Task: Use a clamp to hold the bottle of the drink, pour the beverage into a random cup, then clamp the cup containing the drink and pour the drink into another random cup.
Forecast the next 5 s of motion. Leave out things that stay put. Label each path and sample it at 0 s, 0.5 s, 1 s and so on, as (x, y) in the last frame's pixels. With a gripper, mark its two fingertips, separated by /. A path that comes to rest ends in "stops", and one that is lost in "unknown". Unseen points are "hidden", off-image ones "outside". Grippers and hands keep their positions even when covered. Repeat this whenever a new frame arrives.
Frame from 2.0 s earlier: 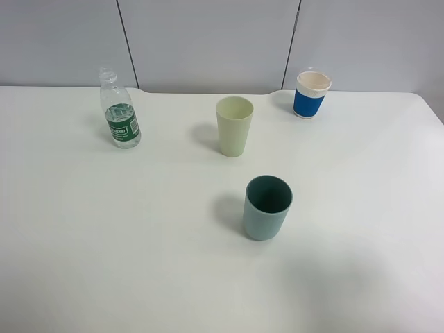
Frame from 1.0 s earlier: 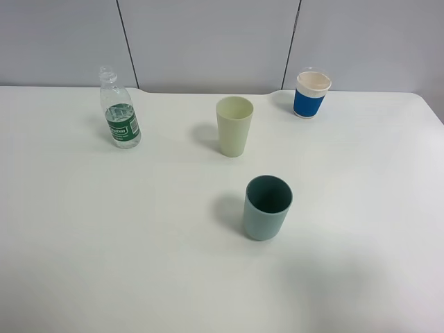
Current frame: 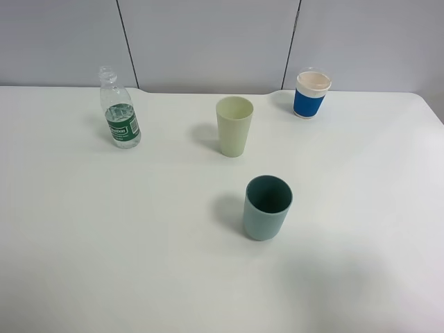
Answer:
left gripper: outside outside outside outside outside outside outside (98, 137)/(80, 118) (132, 135)/(111, 119) (135, 128)/(105, 116) (142, 130)/(110, 119)

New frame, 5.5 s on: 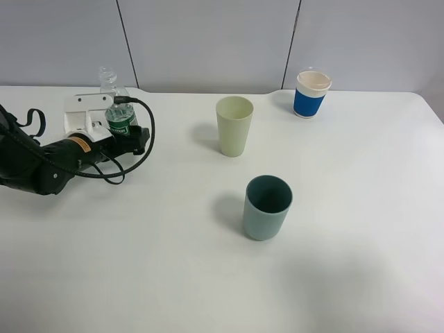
clear plastic bottle with green label: (120, 112) (120, 112) (120, 112) (120, 111) (117, 101) (124, 88) (145, 84) (172, 84) (179, 85) (186, 85) (189, 83)
left gripper: (148, 133)/(114, 122) (150, 129)/(115, 119) (151, 126)/(116, 116) (136, 122)/(120, 116) (134, 114)/(117, 108) (139, 106)/(119, 100) (155, 105)/(137, 93) (177, 103)/(163, 87) (180, 99)/(171, 82) (182, 95)/(178, 76) (184, 90)/(183, 71)

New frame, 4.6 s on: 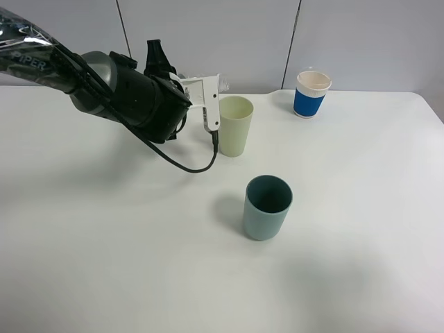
clear plastic bottle with green label: (187, 85) (190, 82) (191, 79) (191, 78) (189, 76) (187, 74) (186, 69) (187, 64) (189, 58) (192, 54) (193, 51)
left gripper: (182, 94)/(180, 75) (184, 89)/(184, 70) (185, 85)/(187, 66) (184, 84)/(187, 65) (182, 83)/(187, 65) (180, 80)/(186, 63) (180, 76)/(188, 58) (181, 71)/(191, 53) (184, 65)/(194, 48) (187, 61)/(198, 44) (188, 57)/(199, 41)

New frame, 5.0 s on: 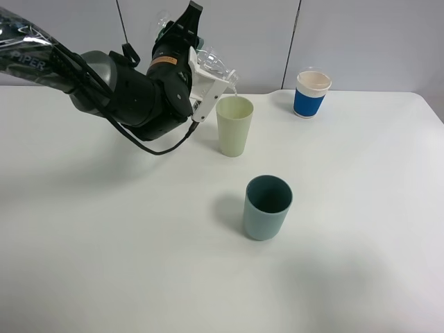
clear plastic bottle with green label: (193, 51) (200, 43) (200, 36) (139, 46) (78, 56) (66, 73) (70, 91) (75, 107) (83, 118) (86, 121) (86, 121)
left gripper: (188, 57)/(199, 41) (193, 48)/(204, 33) (190, 42)/(194, 23) (145, 60)/(135, 46) (101, 77)/(77, 70) (92, 92)/(66, 87) (95, 107)/(70, 102) (98, 120)/(75, 115) (103, 130)/(82, 125) (113, 135)/(77, 124) (105, 132)/(57, 123)

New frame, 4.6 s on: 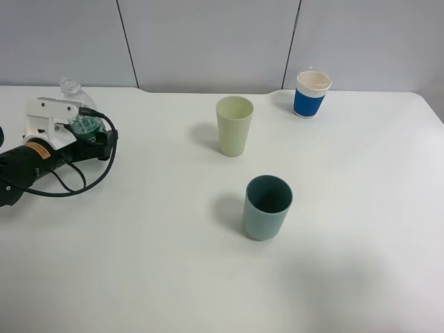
left gripper: (117, 135)/(75, 123) (101, 131)/(49, 123) (62, 104)/(19, 101) (26, 75)/(0, 75) outside outside outside outside outside outside outside

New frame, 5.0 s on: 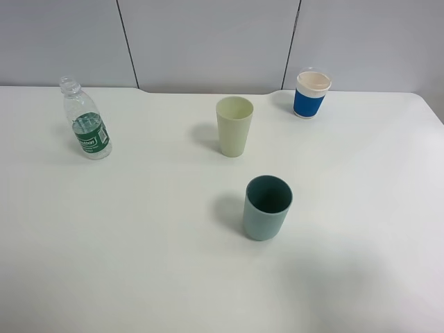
right gripper: outside outside outside outside outside outside (424, 87)/(427, 77) (355, 100)/(367, 88) (321, 104)/(341, 93) (289, 126)/(326, 100) (276, 145)/(309, 118)

